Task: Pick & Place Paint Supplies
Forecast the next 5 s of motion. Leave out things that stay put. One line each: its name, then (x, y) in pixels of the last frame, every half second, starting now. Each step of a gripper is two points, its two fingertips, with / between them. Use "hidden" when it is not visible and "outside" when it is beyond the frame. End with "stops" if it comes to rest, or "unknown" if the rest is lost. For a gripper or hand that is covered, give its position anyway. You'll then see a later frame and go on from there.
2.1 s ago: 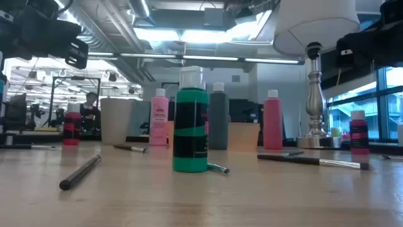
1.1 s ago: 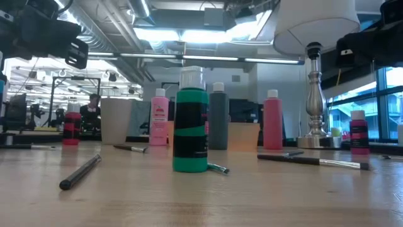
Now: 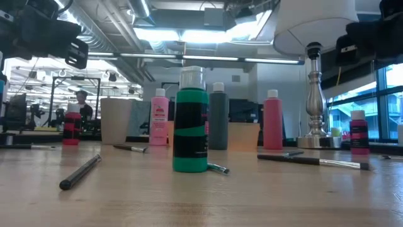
robot's left gripper: (78, 29)/(77, 28) (78, 29)/(77, 28) outside outside outside outside (162, 43)/(169, 36) (159, 76)/(170, 71) (150, 77)/(160, 74) (154, 89)/(166, 86) (154, 93)/(166, 91)
robot's right gripper: (347, 25)/(346, 26) outside outside outside outside outside outside outside outside outside outside

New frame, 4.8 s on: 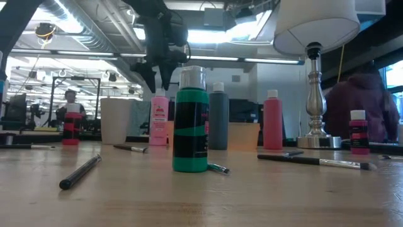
light pink paint bottle: (159, 119) (159, 119) (159, 119) (159, 119) (159, 119) (159, 119) (159, 117) (156, 111) (160, 97) (171, 86) (183, 97)
robot's left gripper: (154, 93)/(165, 90) (154, 93)/(167, 91) (154, 94)/(166, 92) (153, 96)/(165, 94) (155, 96)/(167, 94) (157, 97)/(165, 96) (158, 103)/(163, 102) (156, 91)/(160, 91) (161, 71)/(165, 71) (172, 61)/(175, 60) (180, 80)/(183, 79)

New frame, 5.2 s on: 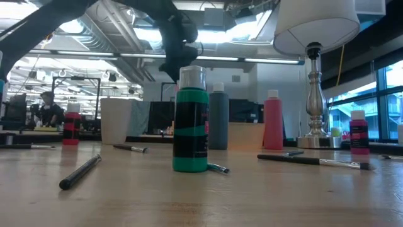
robot's left gripper: (181, 87)/(184, 86) (182, 96)/(184, 95) (183, 101)/(186, 100) (183, 101)/(186, 100) (183, 101)/(186, 100) (183, 101)/(187, 100) (179, 101)/(185, 101) (175, 96)/(181, 95) (167, 67)/(172, 63) (167, 34)/(174, 21) (124, 3)/outside

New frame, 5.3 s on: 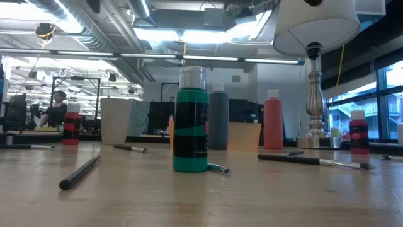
robot's left gripper: (95, 13)/outside (95, 17)/outside (83, 31)/(70, 3) (75, 27)/outside (70, 23)/outside (67, 9)/outside (86, 1)/outside outside outside stops
robot's right gripper: outside outside/(358, 4) (390, 42)/(382, 60) outside (388, 109)/(383, 111) outside/(402, 126) outside/(402, 146) (397, 151)/(382, 149) outside/(388, 152) stops

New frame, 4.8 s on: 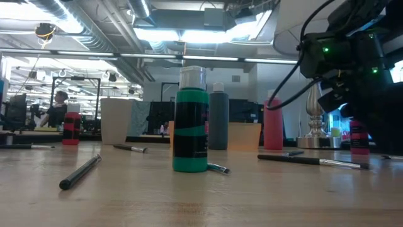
black-handled paintbrush: (395, 157) (395, 157) (395, 157) (395, 157) (395, 157) (395, 157) (395, 157) (395, 157) hidden hidden (382, 128)
robot's left gripper: outside outside outside outside (115, 5)/outside (137, 0)/outside outside outside outside outside outside
robot's right gripper: (401, 155)/(386, 153) (402, 155)/(386, 153) (401, 155)/(384, 154) (399, 155)/(383, 155) outside/(390, 160) (400, 162)/(387, 159) outside/(392, 162) outside/(393, 162) outside/(401, 166) outside/(402, 167) (382, 136)/(382, 136)

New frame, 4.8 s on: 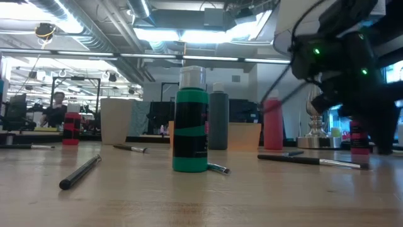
black-handled paintbrush: (392, 152) (368, 91) hidden hidden hidden hidden hidden hidden hidden hidden (142, 19)
robot's right gripper: (388, 154)/(388, 154) (360, 91)/(360, 91) outside outside outside outside outside outside outside outside outside

